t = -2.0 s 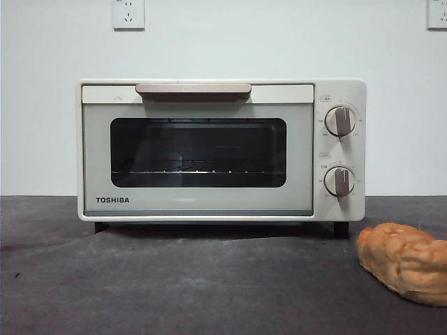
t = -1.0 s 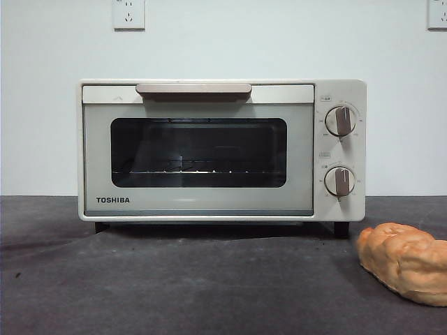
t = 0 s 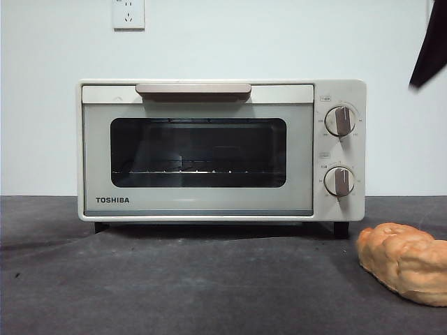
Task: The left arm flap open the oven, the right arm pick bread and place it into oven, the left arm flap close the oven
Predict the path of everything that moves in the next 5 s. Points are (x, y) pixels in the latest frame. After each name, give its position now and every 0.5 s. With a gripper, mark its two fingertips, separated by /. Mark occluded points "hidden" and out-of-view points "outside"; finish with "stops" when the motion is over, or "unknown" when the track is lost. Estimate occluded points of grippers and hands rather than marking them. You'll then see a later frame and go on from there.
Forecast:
golden bread loaf: (411, 265) (411, 265) (411, 263) (413, 182) (426, 61) (429, 53) (429, 53) (428, 53) (425, 52) (397, 69) (244, 98)
oven door with glass window: (198, 149) (198, 149) (198, 149) (198, 149) (198, 149) (196, 152) (192, 160) (188, 229) (187, 237) stops
left gripper: outside outside outside (60, 28)/(65, 21) (164, 64)/(169, 58) (184, 94)/(191, 90) (199, 127)/(206, 122) (197, 137)/(206, 131) (100, 58)/(107, 52) outside outside
right gripper: (413, 87)/(446, 94) (360, 227)/(422, 228) (374, 258)/(418, 245) (384, 174)/(428, 167) (402, 59)/(446, 61) (406, 49)/(446, 54) (406, 49)/(446, 54) (405, 49)/(446, 54) (402, 48)/(446, 52) (364, 62)/(412, 62) (219, 80)/(265, 89)

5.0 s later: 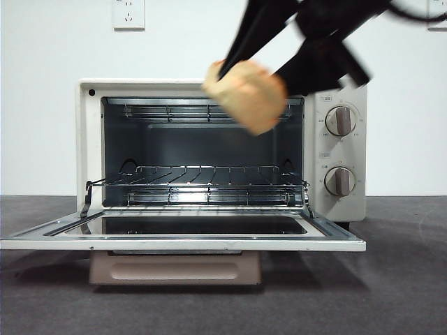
golden bread loaf: (245, 96) (226, 143) (234, 158) (228, 162) (223, 162) (223, 162) (223, 162) (223, 162) (223, 162) (224, 162) (226, 158)
oven door with glass window: (187, 237) (187, 237) (187, 237) (187, 237) (187, 237) (187, 237) (187, 237) (187, 237) (187, 237) (188, 235) (191, 211)
left gripper: outside outside outside outside outside outside outside outside (14, 205)/(22, 199) (37, 250)/(45, 244) (58, 228)/(64, 221)
right gripper: (219, 77)/(265, 87) (212, 127)/(246, 137) (217, 145)/(259, 157) (210, 133)/(266, 148) (227, 55)/(279, 77) (295, 0)/(323, 21) (319, 0)/(347, 10) (326, 0)/(354, 15) (335, 0)/(364, 24) stops

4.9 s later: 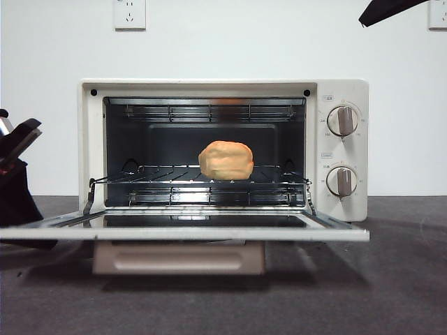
oven door with glass window: (190, 230) (195, 163) (197, 149) stops
left gripper: (50, 248)/(57, 241) (78, 176)/(82, 170) (89, 129)/(92, 122) (56, 43)/(61, 36) outside outside outside outside outside outside outside
right gripper: (332, 0)/(361, 22) (332, 0)/(361, 22) (334, 0)/(363, 23) (329, 0)/(358, 15) (323, 0)/(352, 8) (320, 0)/(349, 3) outside outside outside outside outside

